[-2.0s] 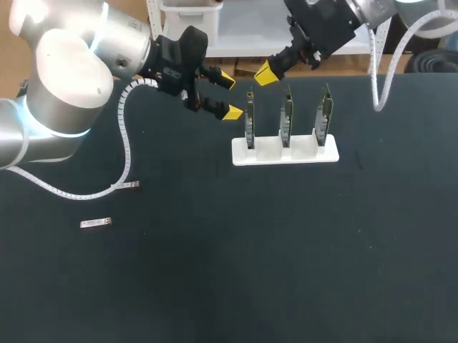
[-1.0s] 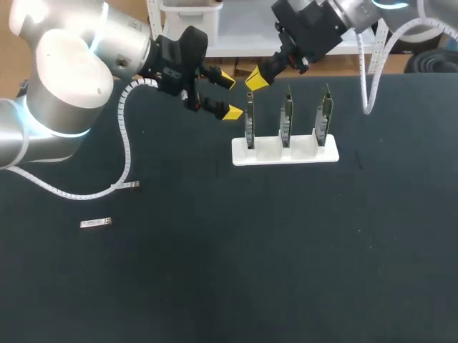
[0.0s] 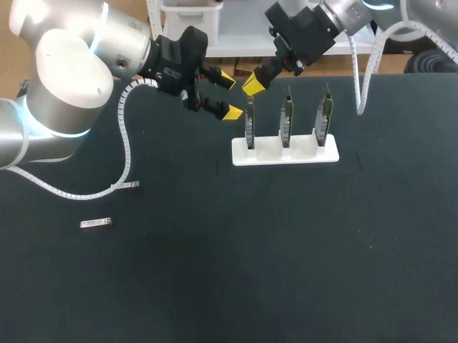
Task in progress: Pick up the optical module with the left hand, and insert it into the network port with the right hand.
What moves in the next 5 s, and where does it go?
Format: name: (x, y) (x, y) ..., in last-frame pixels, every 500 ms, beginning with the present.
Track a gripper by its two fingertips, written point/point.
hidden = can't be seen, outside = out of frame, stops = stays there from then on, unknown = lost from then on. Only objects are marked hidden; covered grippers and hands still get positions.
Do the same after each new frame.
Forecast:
robot's right gripper: (246, 91)/(246, 91) (247, 92)/(247, 92) (247, 93)/(247, 93) (245, 90)/(245, 90) (254, 78)/(254, 78) (290, 75)/(290, 75) (305, 84)/(305, 84) (306, 88)/(306, 87) (306, 88)/(306, 87) (306, 89)/(306, 89) (308, 92)/(305, 86)

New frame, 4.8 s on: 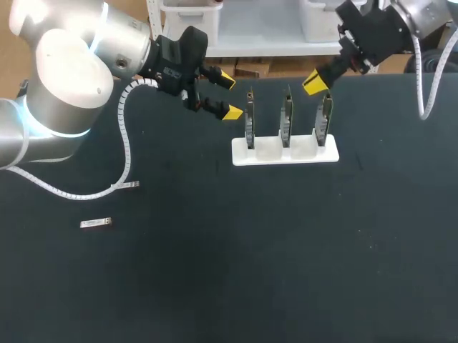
robot's left gripper: (232, 86)/(238, 113) (232, 86)/(238, 113) (232, 86)/(238, 113) (225, 77)/(232, 107) (180, 96)/(188, 129) (154, 112)/(165, 145) (155, 111)/(166, 144) (125, 129)/(137, 161) (104, 149)/(112, 182) (110, 162)/(116, 193) (110, 166)/(115, 198)
robot's right gripper: (307, 90)/(306, 88) (309, 96)/(303, 82) stops

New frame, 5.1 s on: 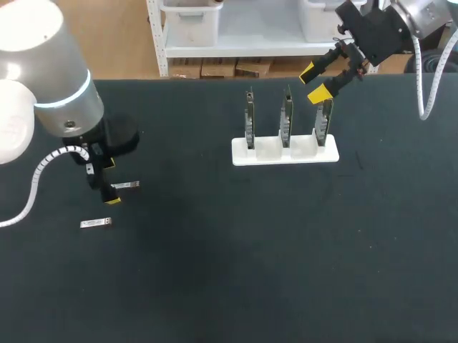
silver optical module: (125, 186) (125, 186) (125, 186) (125, 186) (125, 186) (125, 186) (127, 178) (128, 155) (127, 127) (142, 112) (165, 84)
robot's left gripper: (110, 167)/(115, 200) (111, 170)/(117, 202) (114, 171)/(118, 202) (113, 174)/(117, 205) (114, 174)/(119, 204) (114, 178)/(118, 200) (115, 186)/(116, 190) (124, 157)/(126, 161) (119, 135)/(121, 138) (134, 122)/(135, 125) (164, 88)/(164, 91)

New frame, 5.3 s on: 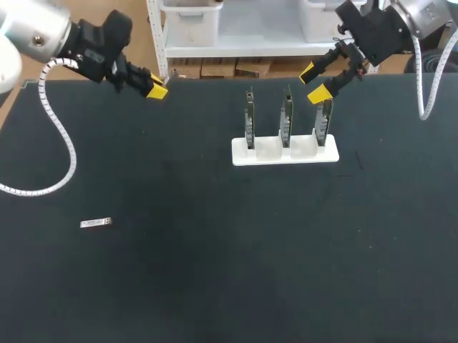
silver optical module: (167, 80) (193, 65) (228, 52) (246, 46) (253, 34) (270, 38) (277, 48) (287, 58) (296, 64) (296, 66) (296, 68)
robot's left gripper: (162, 89)/(163, 93) (195, 70)/(195, 74) (228, 65)/(228, 68) (240, 61)/(240, 65) (244, 47)/(244, 51) (268, 47)/(269, 51) (273, 61)/(274, 65) (285, 69)/(285, 72) (291, 75)/(291, 78) (292, 83)/(293, 86) (293, 80)/(294, 83)

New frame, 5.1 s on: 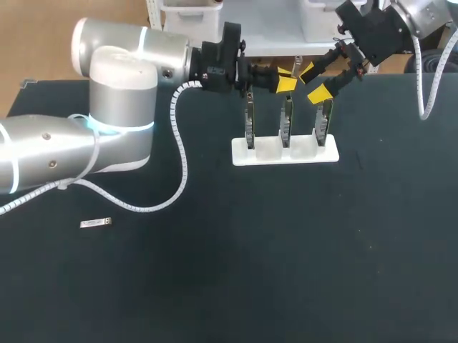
robot's right gripper: (310, 99)/(303, 80) (310, 99)/(303, 80) (310, 99)/(303, 80) (310, 99)/(303, 80) (310, 99)/(303, 80) (310, 99)/(303, 80) (310, 99)/(303, 80) (312, 95)/(305, 76) (318, 87)/(311, 65) (310, 83)/(306, 59) (305, 82)/(300, 58)

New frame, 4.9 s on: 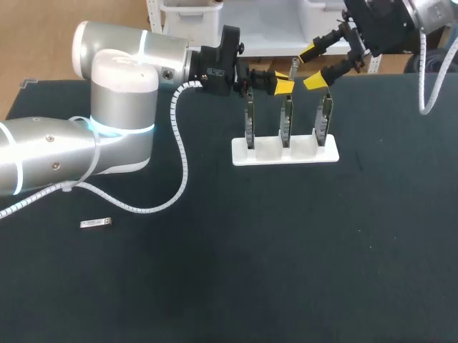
robot's left gripper: (291, 84)/(292, 86) (291, 84)/(292, 86) (291, 84)/(292, 86) (291, 84)/(292, 86) (291, 84)/(292, 86) (291, 84)/(292, 86) (291, 84)/(292, 86) (291, 84)/(292, 86) (289, 78)/(293, 92) (291, 72)/(295, 95) (287, 65)/(291, 92)
robot's right gripper: (306, 83)/(301, 59) (303, 79)/(297, 55) (295, 82)/(289, 58) (297, 79)/(289, 55) (297, 77)/(289, 53) (296, 76)/(287, 52) (293, 69)/(289, 59) (292, 67)/(290, 63) stops

